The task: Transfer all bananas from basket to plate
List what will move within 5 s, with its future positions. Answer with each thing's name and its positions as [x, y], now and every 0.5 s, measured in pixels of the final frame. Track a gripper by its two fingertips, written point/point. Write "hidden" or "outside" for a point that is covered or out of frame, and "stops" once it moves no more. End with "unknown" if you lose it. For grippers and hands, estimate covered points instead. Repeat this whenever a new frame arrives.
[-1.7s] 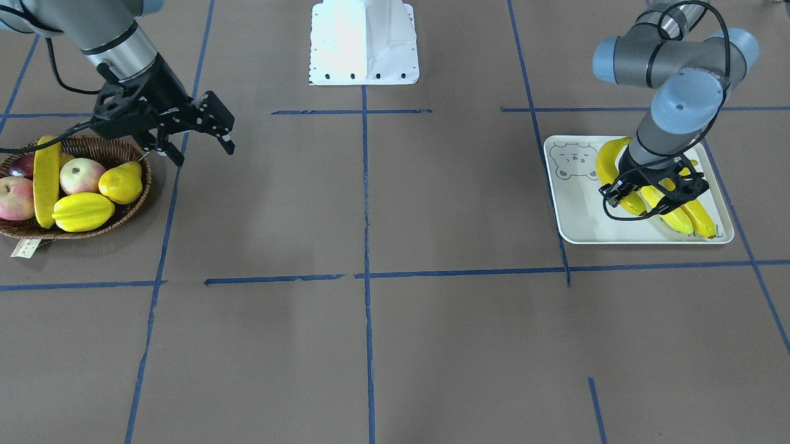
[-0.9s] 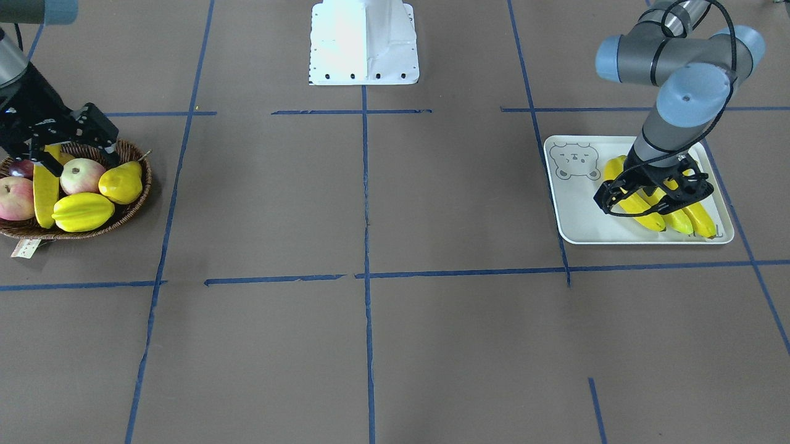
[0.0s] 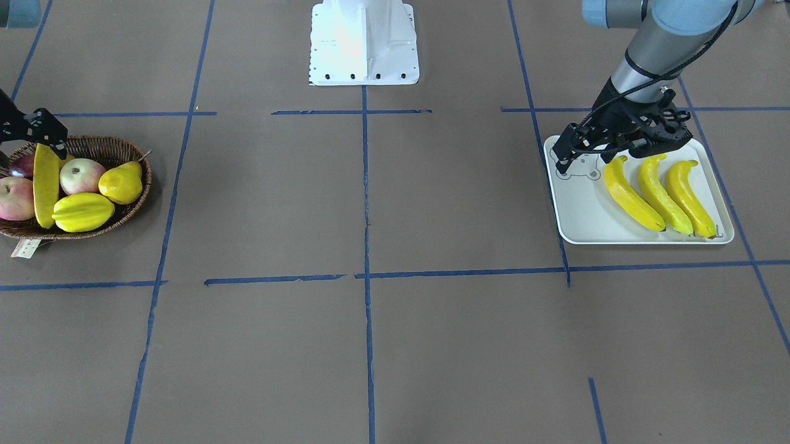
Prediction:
yellow banana: [46, 183] [45, 183] [44, 183] [41, 184] [25, 184] [10, 184] [75, 174] [193, 158] [291, 140] [339, 124] [344, 122]
robot's left gripper: [602, 161]/[561, 169] [594, 158]/[554, 167] [584, 156]/[545, 165] [582, 156]/[542, 165] [571, 154]/[531, 163] [554, 152]/[515, 161] [510, 148]/[472, 153] [460, 156]/[432, 157] [436, 147]/[410, 149] [408, 141]/[380, 143] [376, 132]/[345, 133]
robot's right gripper: [67, 156]/[15, 164] [78, 150]/[29, 158] [72, 147]/[23, 155] [58, 155]/[33, 159] outside outside [70, 140]/[52, 152] [187, 116]/[169, 129] [320, 95]/[304, 108] [358, 81]/[342, 94] [367, 75]/[351, 89]

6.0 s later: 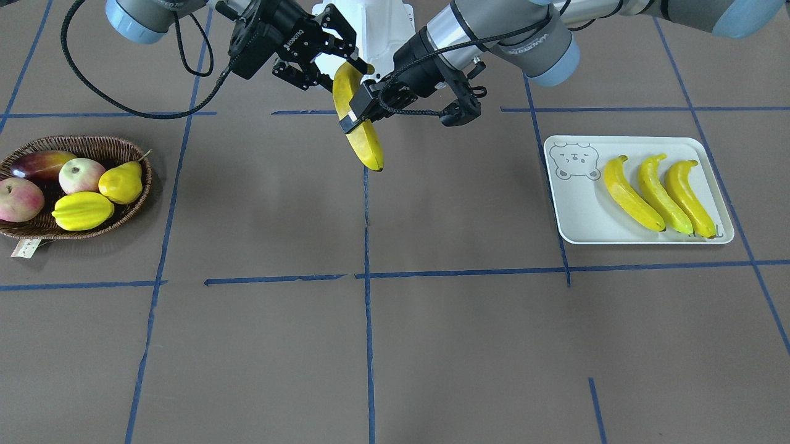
yellow banana: [354, 118] [432, 144] [510, 171] [558, 186] [570, 189] [581, 191] stops
robot's left gripper: [354, 127]/[344, 128] [372, 139]/[362, 141] [488, 184]/[478, 187] [583, 197]/[573, 200] [590, 195]/[579, 199] [592, 191]/[572, 197] [635, 176]/[598, 180] [758, 160]/[712, 161] outside outside outside
robot's right gripper: [364, 72]/[344, 90] [363, 57]/[328, 88] [322, 85]/[281, 109] [258, 131]/[208, 148] [201, 153]/[146, 169] [170, 166]/[113, 180] [104, 177]/[40, 192] outside outside outside outside

